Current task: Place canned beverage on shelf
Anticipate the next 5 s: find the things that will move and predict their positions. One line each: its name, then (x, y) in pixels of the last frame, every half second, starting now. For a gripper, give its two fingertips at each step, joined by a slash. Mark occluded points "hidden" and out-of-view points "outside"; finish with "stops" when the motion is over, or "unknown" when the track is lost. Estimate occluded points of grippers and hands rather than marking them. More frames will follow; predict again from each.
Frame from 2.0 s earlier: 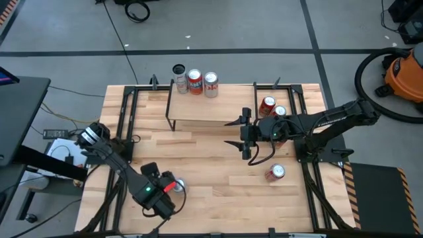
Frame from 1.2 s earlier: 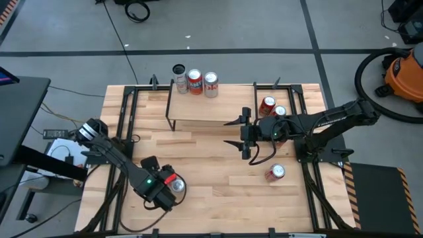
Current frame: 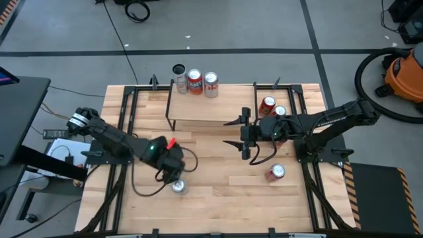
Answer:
red soda can: hidden hidden hidden hidden hidden (197, 157) (199, 161) (205, 163) (208, 159) stops
robot's left gripper: (169, 154)/(174, 166) (179, 143)/(185, 153) (181, 144)/(186, 155) (185, 144)/(190, 155) (189, 144)/(193, 156) (193, 146)/(196, 158) (189, 150)/(190, 164) (191, 160)/(190, 175) (192, 158)/(191, 173) (187, 159)/(186, 173) (183, 151)/(181, 166)
robot's right gripper: (223, 141)/(223, 126) (208, 153)/(210, 140) (199, 162)/(201, 149) (193, 158)/(199, 143) (190, 162)/(195, 147) (190, 160)/(194, 147) (193, 162)/(195, 149) (208, 170)/(203, 157) (211, 167)/(208, 150) (215, 166)/(215, 148) (207, 159)/(210, 141)

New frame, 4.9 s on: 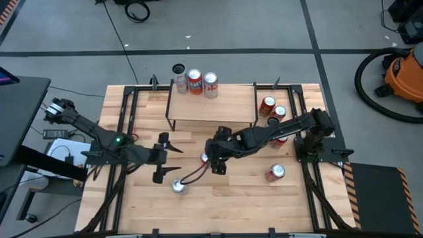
robot's right gripper: (209, 161)/(212, 143) (196, 156)/(204, 141) (196, 157)/(204, 142) (194, 153)/(201, 138) (199, 159)/(207, 146) (204, 164)/(210, 151) (211, 168)/(207, 153) (208, 166)/(207, 149) (204, 159)/(214, 145) (207, 164)/(214, 151) (213, 169)/(211, 154)

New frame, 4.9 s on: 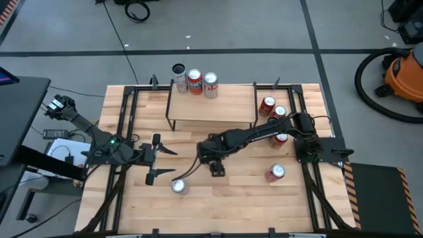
robot's right gripper: (212, 168)/(210, 154) (211, 167)/(210, 151) (202, 162)/(207, 146) (204, 164)/(205, 148) (205, 171)/(203, 154) (196, 168)/(196, 150) (203, 166)/(208, 150) (209, 165)/(212, 151) (209, 166)/(205, 150) (201, 164)/(204, 146) (205, 163)/(212, 150)

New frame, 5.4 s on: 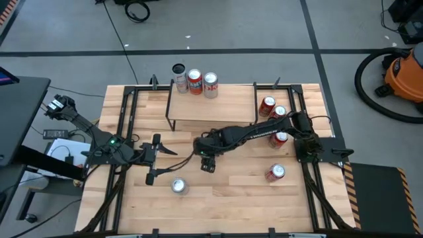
red soda can: hidden (194, 132) (188, 114) (193, 106) (196, 103) (196, 105) (196, 106) (195, 106) (195, 104) stops
robot's left gripper: (178, 155)/(176, 170) (172, 152)/(170, 166) (171, 144)/(171, 158) (173, 132)/(175, 145) (173, 130)/(175, 142) (173, 130)/(175, 143) (173, 130)/(175, 143) (173, 131)/(175, 143) (173, 131)/(175, 143) (173, 131)/(175, 143) (173, 139)/(174, 152)
robot's right gripper: (203, 160)/(207, 147) (193, 136)/(194, 122) (188, 119)/(188, 104) (195, 107)/(195, 93) (196, 109)/(195, 96) (196, 111)/(195, 97) (197, 112)/(196, 98) (197, 110)/(197, 95) (200, 107)/(200, 92) (202, 103)/(203, 87) (204, 116)/(204, 101)

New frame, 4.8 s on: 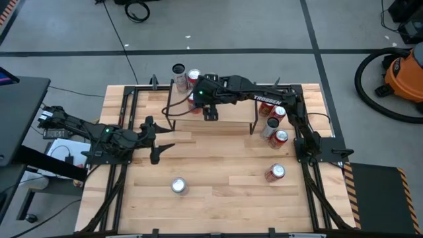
silver soda can: (179, 186) (179, 186) (179, 186) (179, 186) (179, 186) (179, 186) (179, 186) (179, 186) (181, 187) (184, 187) (188, 188)
robot's left gripper: (172, 131)/(175, 144) (173, 149)/(171, 162) (172, 172)/(165, 186) (172, 178)/(169, 192) (169, 183)/(167, 197) (175, 184)/(172, 198) (178, 179)/(175, 195) (177, 175)/(173, 190) (169, 178)/(166, 192) (173, 188)/(171, 201) (181, 189)/(178, 202)
robot's right gripper: (203, 107)/(203, 91) (200, 132)/(200, 116) (197, 162)/(195, 146) (209, 182)/(208, 165) (207, 178)/(209, 163) (206, 177)/(207, 161) (207, 178)/(208, 162) (212, 179)/(213, 163) (210, 182)/(210, 165) (210, 182)/(210, 165) (205, 192)/(204, 175)

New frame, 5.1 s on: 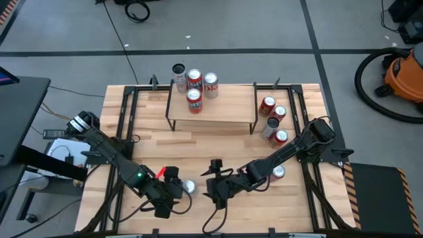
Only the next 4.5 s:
robot's left gripper: (182, 189)/(179, 202) (181, 176)/(181, 188) (182, 176)/(183, 188) (182, 184)/(181, 197) (184, 181)/(184, 193) (183, 185)/(183, 198) (181, 186)/(180, 199) (179, 185)/(179, 197) (178, 178)/(177, 190) (173, 174)/(173, 186)
robot's right gripper: (203, 193)/(201, 176) (195, 196)/(193, 179) (196, 190)/(194, 174) (202, 177)/(201, 161) (198, 193)/(196, 175) (197, 189)/(196, 172) (201, 177)/(200, 161) (200, 184)/(198, 167) (197, 188)/(195, 171) (189, 188)/(186, 168)

